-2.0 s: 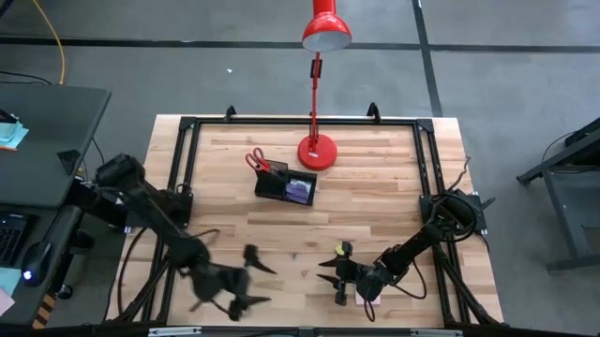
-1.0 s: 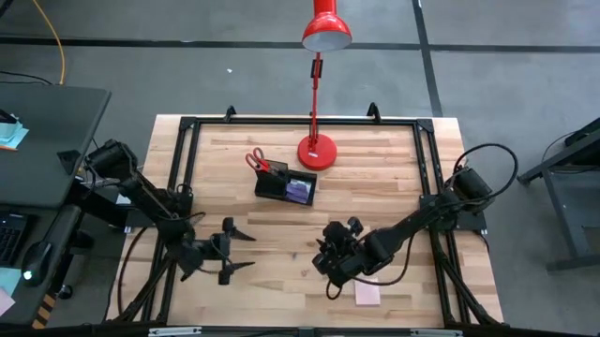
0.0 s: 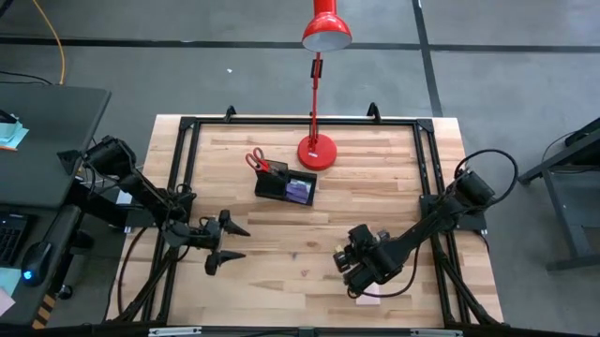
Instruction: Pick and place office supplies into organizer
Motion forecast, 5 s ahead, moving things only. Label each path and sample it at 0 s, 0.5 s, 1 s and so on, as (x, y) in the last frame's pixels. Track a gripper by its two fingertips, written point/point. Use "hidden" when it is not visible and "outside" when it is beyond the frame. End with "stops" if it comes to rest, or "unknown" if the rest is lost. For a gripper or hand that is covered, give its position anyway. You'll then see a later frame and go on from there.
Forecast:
robot's right gripper: (346, 245)/(354, 241) (337, 249)/(345, 246) (336, 251)/(343, 247) (336, 254)/(342, 251) (334, 251)/(335, 250) (327, 252)/(327, 251) (325, 256)/(328, 254) (320, 259)/(328, 252) (326, 261)/(334, 254) (327, 260)/(332, 255) (324, 255)/(324, 254)

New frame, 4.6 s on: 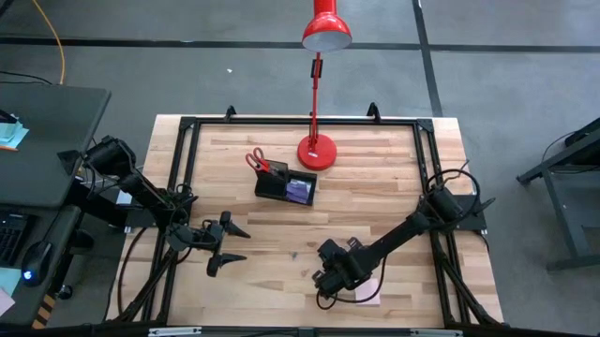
robot's right gripper: (327, 259)/(330, 256) (319, 253)/(320, 253) (311, 259)/(311, 259) (304, 264)/(309, 257) (307, 243)/(316, 235) (306, 237)/(314, 230) (310, 238)/(321, 232) (311, 238)/(322, 232) (316, 234)/(317, 233) (307, 235)/(307, 235) (303, 243)/(307, 238)

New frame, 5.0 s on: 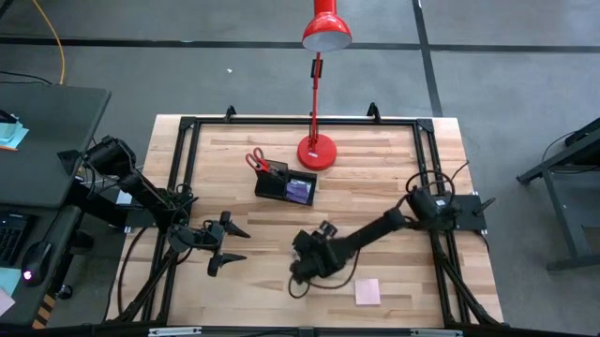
robot's right gripper: (303, 243)/(307, 238) (302, 243)/(307, 232) (300, 239)/(303, 230) (297, 242)/(301, 233) (300, 241)/(303, 232) (302, 238)/(305, 230) (305, 236)/(309, 226) (304, 237)/(309, 226) (306, 236)/(310, 225) (309, 235)/(311, 231) (309, 236)/(309, 236)

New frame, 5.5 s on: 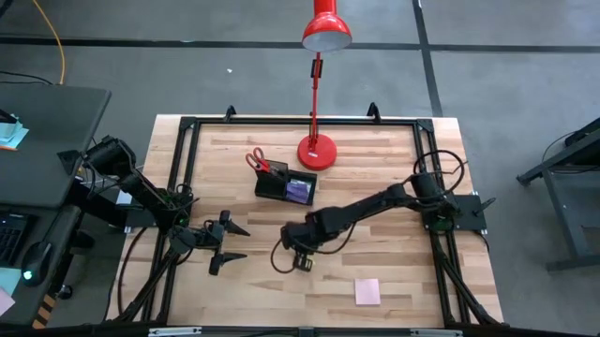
robot's right gripper: (300, 247)/(300, 247) (304, 256)/(304, 254) (299, 268)/(304, 253) (295, 275)/(301, 261) (299, 273)/(306, 259) (305, 268)/(312, 254) (308, 265)/(312, 257) (305, 265)/(305, 265) (300, 259)/(300, 259) (296, 247)/(296, 247) (272, 221)/(272, 221)

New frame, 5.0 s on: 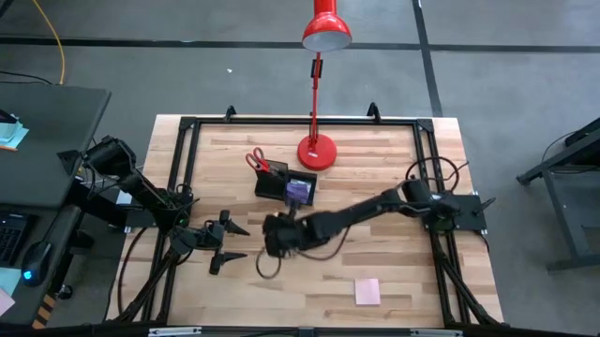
robot's right gripper: (272, 221)/(272, 221) (263, 192)/(263, 192) (265, 189)/(265, 189) (263, 193)/(266, 187) (285, 233)/(288, 226) (319, 284)/(320, 276) (335, 312)/(332, 304) (332, 318)/(327, 311) stops

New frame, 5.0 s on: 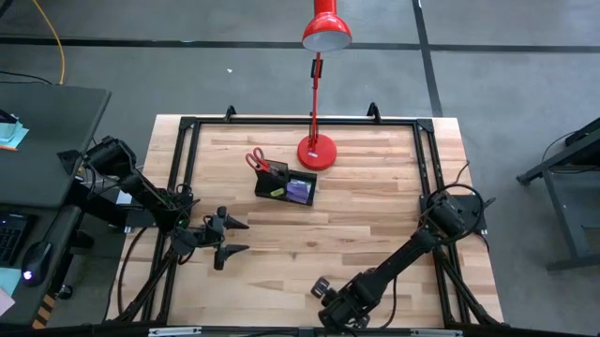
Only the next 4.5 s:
robot's right gripper: (333, 313)/(327, 308) (328, 317)/(323, 312) (330, 316)/(324, 310) (330, 312)/(324, 307) (332, 312)/(326, 308) (329, 310)/(327, 308) (326, 306)/(324, 305) (322, 297)/(320, 295) (312, 285)/(311, 283) (290, 262)/(289, 260)

